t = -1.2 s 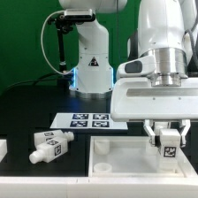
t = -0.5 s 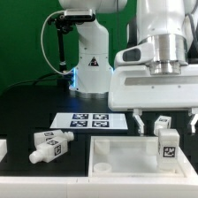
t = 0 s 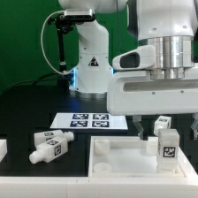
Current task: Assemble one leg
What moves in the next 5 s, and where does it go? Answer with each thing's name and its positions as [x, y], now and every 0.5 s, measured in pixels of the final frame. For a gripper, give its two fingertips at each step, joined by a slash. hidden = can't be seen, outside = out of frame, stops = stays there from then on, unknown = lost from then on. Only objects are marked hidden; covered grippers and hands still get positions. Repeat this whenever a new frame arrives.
gripper: [148, 140]/[187, 139] [156, 144]/[179, 144] [160, 143]/[176, 145] [162, 142]/[170, 147] [156, 140]/[181, 147] [153, 142]/[191, 147] [156, 143]/[188, 146] [163, 142]/[179, 147] [165, 142]/[170, 148] [158, 143]/[184, 152] [160, 142]/[196, 148]

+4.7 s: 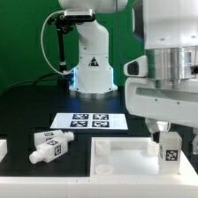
gripper: [163, 141]/[195, 149] [154, 144]/[194, 146] [162, 145]/[179, 146] [162, 143]/[176, 147] [167, 143]/[173, 149] [155, 143]/[185, 152] [157, 144]/[196, 148] [155, 147]/[187, 148] [161, 146]/[178, 149] [164, 144]/[171, 150] [169, 144]/[169, 150]

